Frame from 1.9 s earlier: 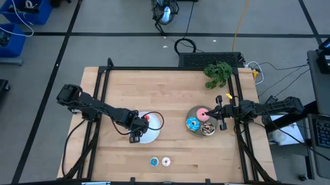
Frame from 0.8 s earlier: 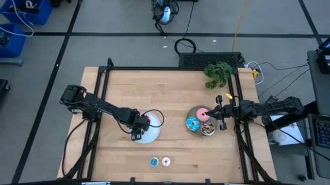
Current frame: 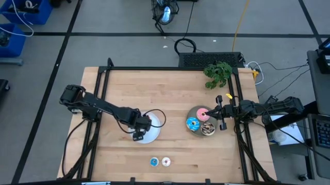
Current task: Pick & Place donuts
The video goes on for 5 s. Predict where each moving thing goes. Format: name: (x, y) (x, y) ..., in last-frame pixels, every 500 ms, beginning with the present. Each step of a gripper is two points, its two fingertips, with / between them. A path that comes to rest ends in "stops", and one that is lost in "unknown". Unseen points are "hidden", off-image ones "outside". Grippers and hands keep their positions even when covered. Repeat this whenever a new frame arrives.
robot's left gripper: (140, 121)/(141, 133) (145, 123)/(146, 133) (144, 130)/(144, 130) (152, 137)/(152, 137) (160, 143)/(160, 144) (159, 149)/(159, 149) (156, 150)/(156, 150) (158, 156)/(157, 157) (159, 155)/(158, 158) (162, 161)/(161, 163) (160, 157)/(158, 163)

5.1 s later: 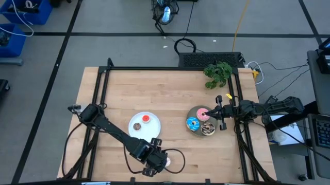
robot's left gripper: (160, 156)/(158, 164) (159, 156)/(155, 168) (159, 158)/(155, 171) (159, 157)/(155, 170) (158, 157)/(154, 169) (158, 157)/(155, 168) (157, 159)/(155, 166) (157, 156)/(154, 163) (154, 141)/(151, 149) (151, 119)/(150, 127) (153, 124)/(153, 131)

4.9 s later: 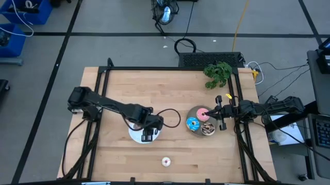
robot's left gripper: (153, 123)/(152, 130) (152, 123)/(152, 130) (151, 124)/(151, 130) (150, 126)/(150, 133) (153, 123)/(152, 133) (160, 122)/(157, 136) (165, 140)/(164, 141) (174, 152)/(174, 153) (172, 154)/(167, 164) (171, 156)/(164, 169) (169, 158)/(164, 166)

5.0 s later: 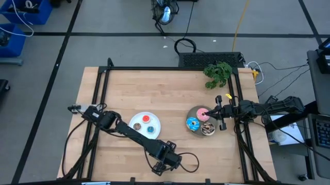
robot's left gripper: (169, 158)/(164, 166) (166, 153)/(163, 158) (153, 125)/(152, 132) (146, 126)/(146, 132) (147, 128)/(147, 133) (147, 131)/(147, 137) (145, 132)/(144, 139) (145, 129)/(144, 141) (145, 121)/(145, 131) (131, 125)/(132, 126) (129, 121)/(129, 121)

